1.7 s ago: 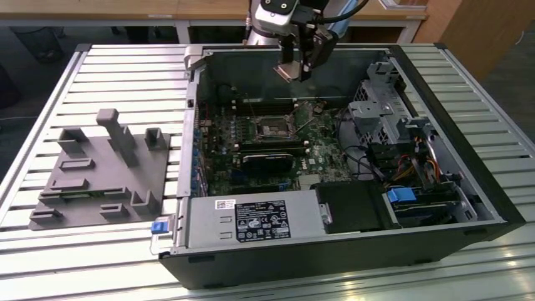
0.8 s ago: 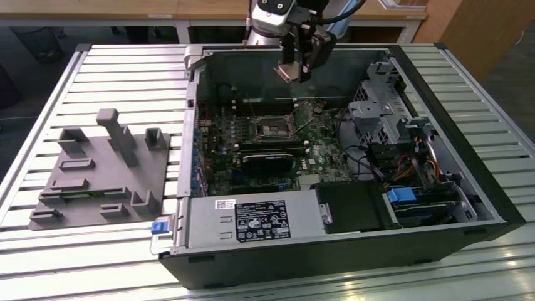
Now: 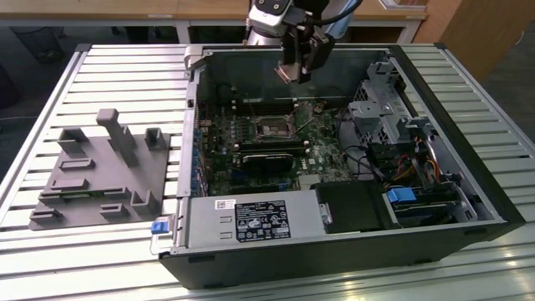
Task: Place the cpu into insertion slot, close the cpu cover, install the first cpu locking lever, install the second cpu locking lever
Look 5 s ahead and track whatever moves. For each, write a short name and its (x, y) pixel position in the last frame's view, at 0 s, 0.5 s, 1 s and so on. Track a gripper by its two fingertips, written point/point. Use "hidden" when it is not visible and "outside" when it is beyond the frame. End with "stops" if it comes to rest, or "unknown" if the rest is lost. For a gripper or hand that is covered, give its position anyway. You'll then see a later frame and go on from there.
silver square CPU: (289, 72) (289, 74) (289, 76) (289, 78) (289, 80) (289, 82) (289, 84) (289, 85) stops
gripper: (301, 94)/(289, 78) (300, 96)/(290, 80) (300, 98)/(291, 82) (299, 100)/(291, 83) (299, 102)/(291, 85) (299, 104)/(291, 87) (299, 105)/(291, 89) stops

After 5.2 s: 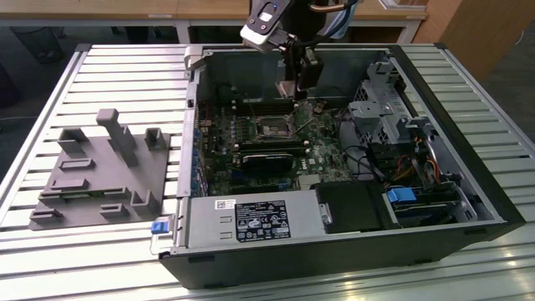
silver square CPU: (288, 89) (288, 89) (288, 91) (288, 93) (288, 94) (287, 95) (287, 96) (286, 97) (285, 98) stops
gripper: (298, 109)/(291, 93) (298, 110)/(291, 94) (298, 111)/(290, 95) (297, 113)/(291, 96) (297, 114)/(290, 98) (296, 115)/(290, 99) (296, 116)/(290, 100) (296, 116)/(290, 100) (296, 117)/(290, 101) stops

